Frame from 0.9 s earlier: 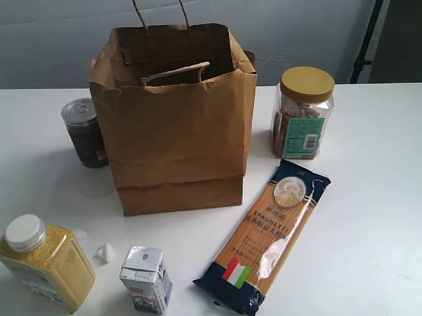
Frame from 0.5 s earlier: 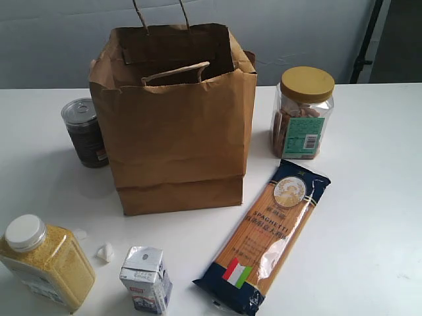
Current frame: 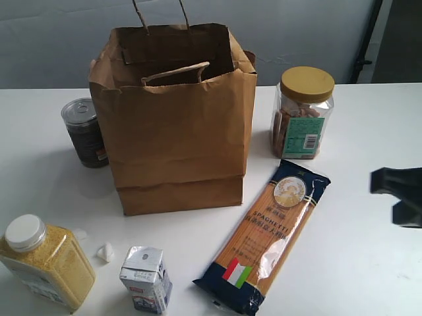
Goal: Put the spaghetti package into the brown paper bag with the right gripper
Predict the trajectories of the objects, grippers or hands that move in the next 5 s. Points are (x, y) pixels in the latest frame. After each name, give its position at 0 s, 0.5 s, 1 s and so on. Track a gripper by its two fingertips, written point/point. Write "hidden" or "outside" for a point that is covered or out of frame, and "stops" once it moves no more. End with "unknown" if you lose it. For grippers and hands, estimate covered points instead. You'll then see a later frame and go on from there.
spaghetti package: (265, 236) (265, 236) (265, 236) (265, 236) (266, 234) (288, 252) (301, 200) (315, 103) (232, 4) (166, 11) (165, 43)
robot's right gripper: (401, 217)/(401, 217) (268, 223)/(321, 240) (236, 216)/(288, 238) (236, 230)/(289, 251) (251, 235)/(282, 250) (274, 256)/(298, 272) (277, 200)/(297, 208) (301, 107)/(323, 110) outside outside (154, 31)/(174, 23)

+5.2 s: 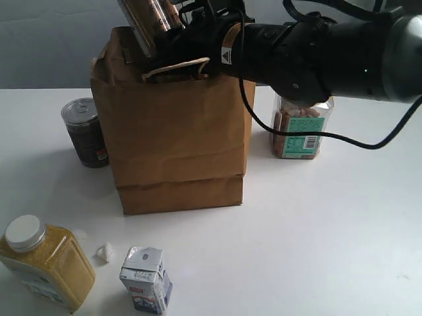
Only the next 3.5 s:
robot's right gripper: (156, 43)/(177, 35) (149, 36)/(189, 24) outside outside outside outside outside outside

